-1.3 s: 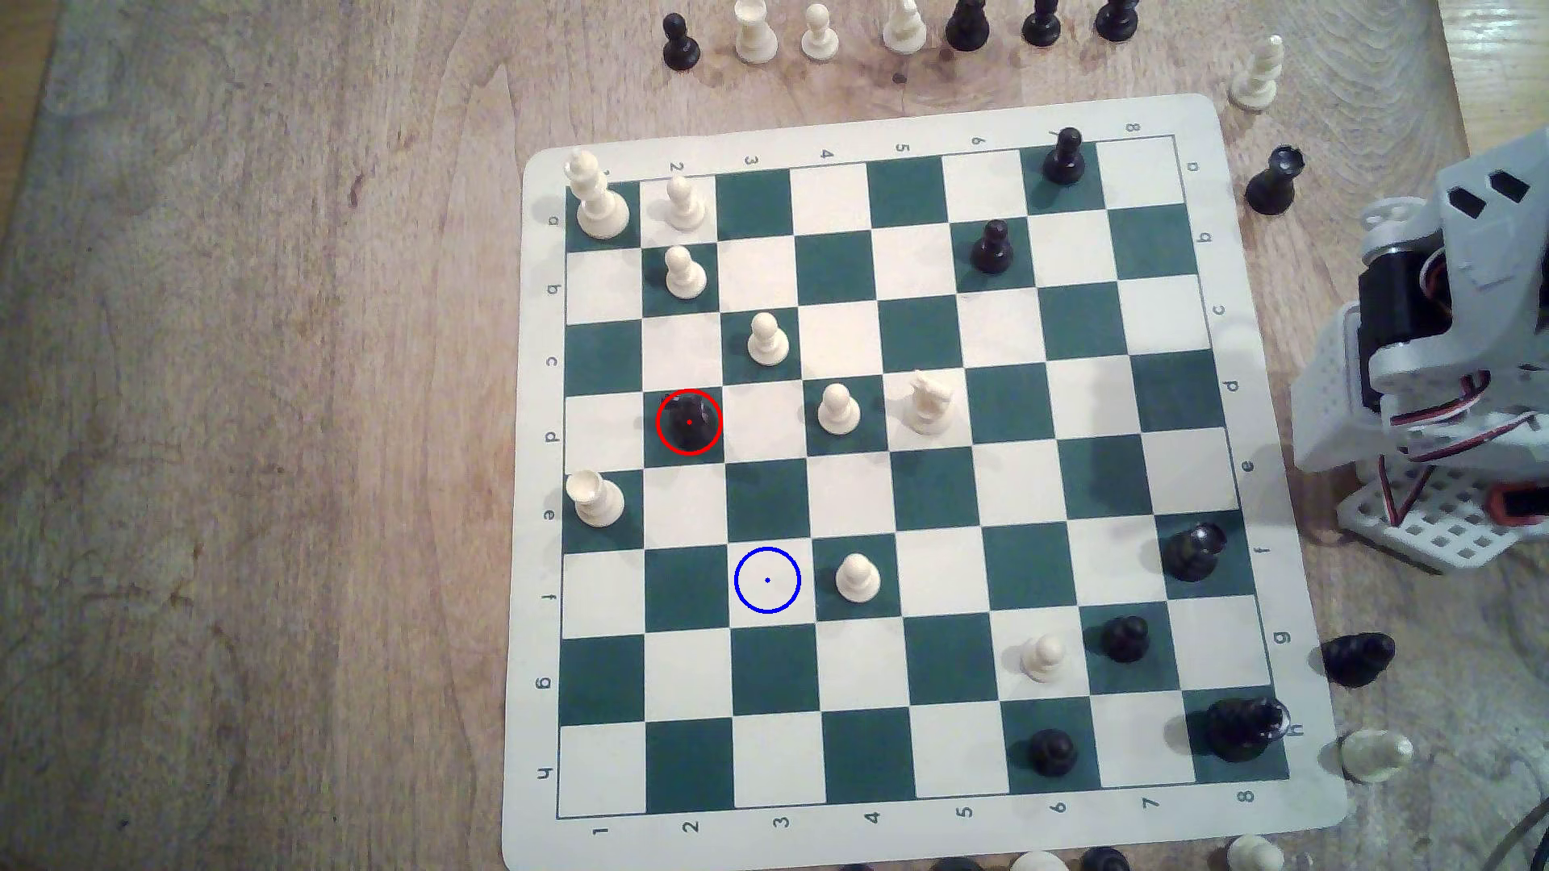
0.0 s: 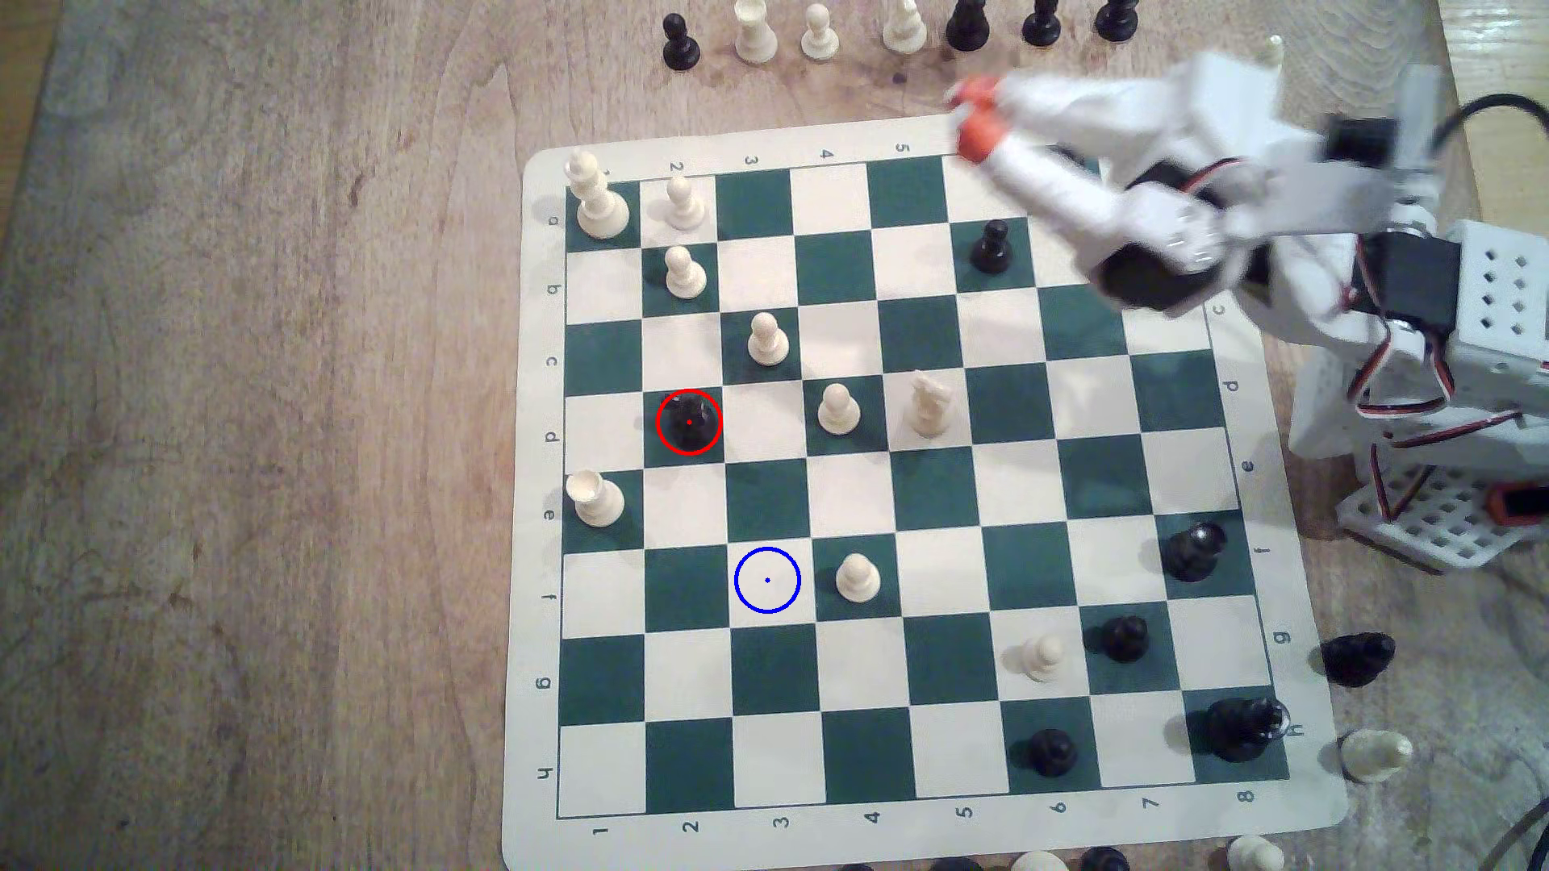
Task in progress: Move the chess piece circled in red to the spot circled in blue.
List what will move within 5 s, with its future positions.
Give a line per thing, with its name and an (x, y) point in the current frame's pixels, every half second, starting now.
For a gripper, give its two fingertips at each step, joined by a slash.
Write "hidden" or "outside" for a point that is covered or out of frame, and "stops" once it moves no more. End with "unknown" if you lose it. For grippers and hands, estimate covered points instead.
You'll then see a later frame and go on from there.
gripper: (942, 101)/(942, 102) (883, 220)/(883, 225) (776, 299)/(776, 346) (718, 348)/(717, 394) (696, 376)/(695, 425) (683, 402)/(683, 447) (682, 406)/(683, 439) (695, 418)/(696, 437) (692, 418)/(693, 440) (683, 415)/(683, 421) (681, 406)/(682, 413)

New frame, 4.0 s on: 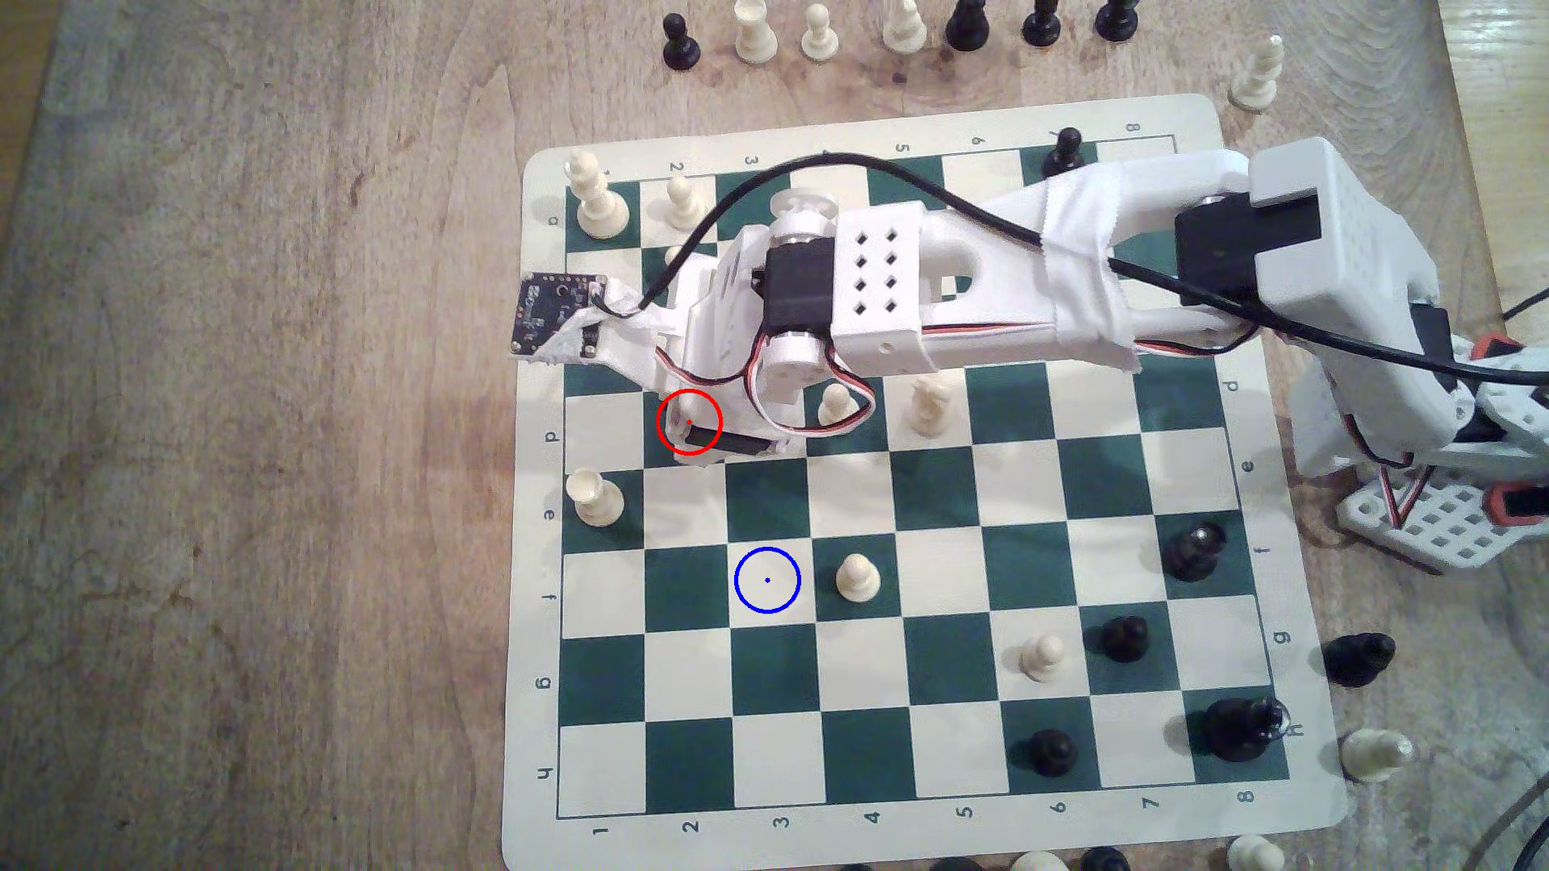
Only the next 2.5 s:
black chess piece: hidden hidden hidden (726, 564) (746, 575) (765, 585)
gripper: (692, 418)/(693, 440) (683, 415)/(683, 421) (681, 406)/(682, 413) (729, 556)/(731, 563) (755, 598)/(758, 605) (767, 581)/(769, 587)

